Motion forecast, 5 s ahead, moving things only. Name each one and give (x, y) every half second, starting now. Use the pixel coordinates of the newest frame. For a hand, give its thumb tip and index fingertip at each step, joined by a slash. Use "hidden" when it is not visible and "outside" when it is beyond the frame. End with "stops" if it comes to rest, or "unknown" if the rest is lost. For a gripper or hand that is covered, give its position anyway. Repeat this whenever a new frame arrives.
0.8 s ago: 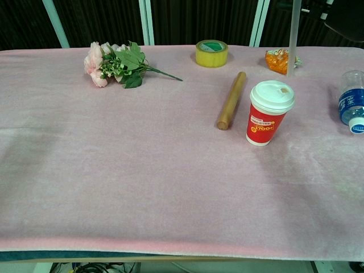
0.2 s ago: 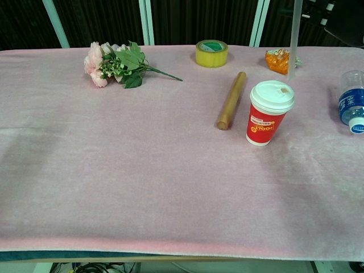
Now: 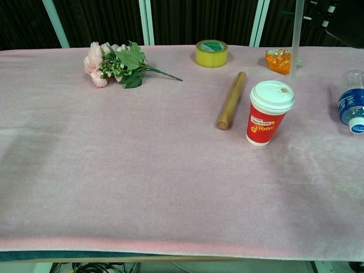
translucent plastic straw: (297, 30) (293, 33) (290, 35) (289, 36) (289, 38) (288, 39) (288, 44) (288, 51) (289, 59) (287, 70) (284, 81)
black five-fingered robot hand: (303, 0)/(295, 0) (298, 0)/(290, 0) (294, 0)/(286, 0) (293, 0)/(285, 0) (294, 0)/(286, 0) (293, 0)/(285, 1) (292, 2)/(285, 6) (291, 11)/(283, 14) (293, 24)/(285, 26) (293, 39)/(283, 38) (292, 53)/(281, 51)

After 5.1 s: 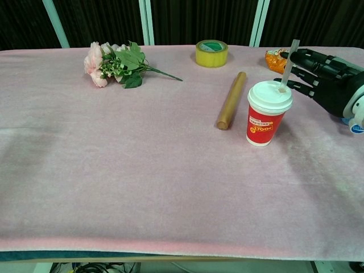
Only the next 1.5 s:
translucent plastic straw: (284, 83) (284, 91) (284, 94) (284, 94)
black five-fingered robot hand: (292, 56)/(281, 54) (293, 68)/(283, 66) (295, 71)/(285, 62) (314, 74)/(308, 50)

